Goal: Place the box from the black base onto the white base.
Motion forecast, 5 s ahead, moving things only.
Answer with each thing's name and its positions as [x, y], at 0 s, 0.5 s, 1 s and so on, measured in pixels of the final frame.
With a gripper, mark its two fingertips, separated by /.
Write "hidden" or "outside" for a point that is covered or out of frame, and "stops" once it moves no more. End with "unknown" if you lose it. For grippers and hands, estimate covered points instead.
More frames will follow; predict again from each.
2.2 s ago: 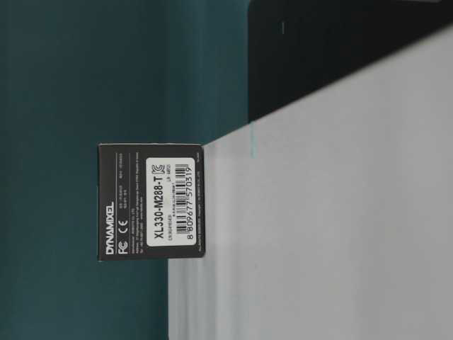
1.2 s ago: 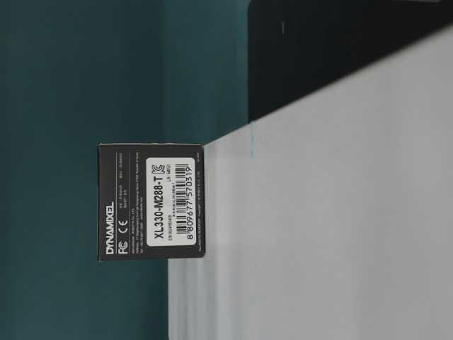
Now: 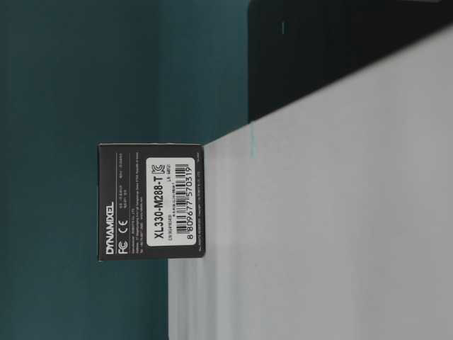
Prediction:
black Dynamixel box: hidden hidden hidden hidden hidden hidden hidden hidden hidden [156, 4] [50, 26]

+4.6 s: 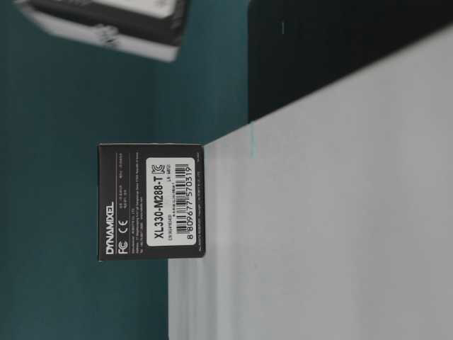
black Dynamixel box: [108, 6] [32, 32] [15, 150] [65, 177] [116, 204] [157, 226] [156, 221] [155, 205] [156, 212] stops
black robot gripper: outside [48, 15]/[57, 25] [46, 158]/[56, 153] [110, 184]/[111, 175] [173, 210]/[166, 198] [229, 233]/[209, 215] [229, 227]/[190, 200] [143, 156]/[132, 140] [101, 68]/[93, 53] outside outside

